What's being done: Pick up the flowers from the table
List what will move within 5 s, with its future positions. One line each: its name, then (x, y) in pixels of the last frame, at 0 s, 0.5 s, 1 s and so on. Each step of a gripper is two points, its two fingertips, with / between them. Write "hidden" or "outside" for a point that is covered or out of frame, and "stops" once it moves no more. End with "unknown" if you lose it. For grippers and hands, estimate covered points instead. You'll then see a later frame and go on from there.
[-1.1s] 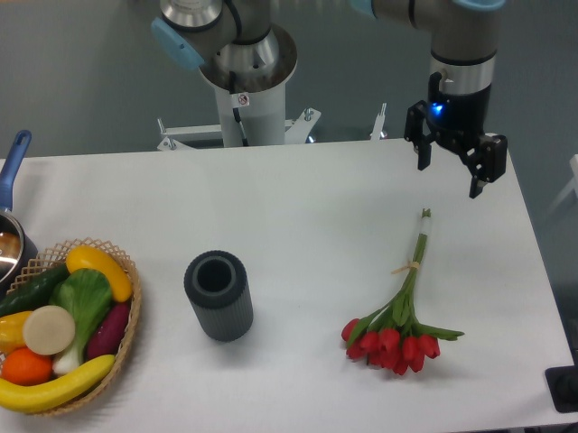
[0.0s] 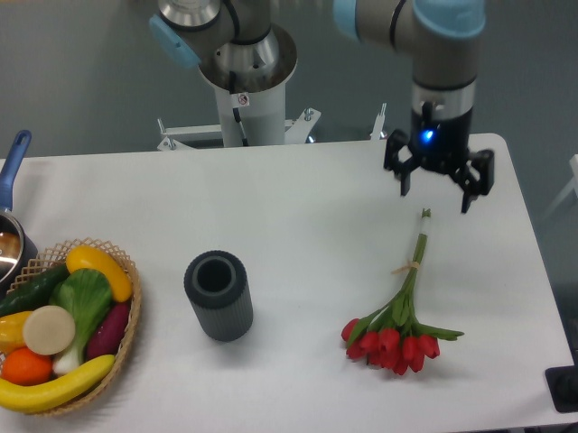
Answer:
red tulip bouquet: (402, 312) (402, 312) (402, 312) (402, 312) (402, 312) (402, 312) (404, 315) (405, 317) (405, 307) (388, 287) (379, 267)
gripper: (466, 204)/(409, 191) (437, 253)/(386, 235) (437, 302)/(387, 285) (428, 309)/(381, 292) (433, 319)/(386, 301) (428, 322)/(383, 305) (416, 320)/(395, 312) (416, 319)/(400, 313) (424, 305)/(404, 299) (388, 283)/(364, 275) (390, 275)/(366, 266)

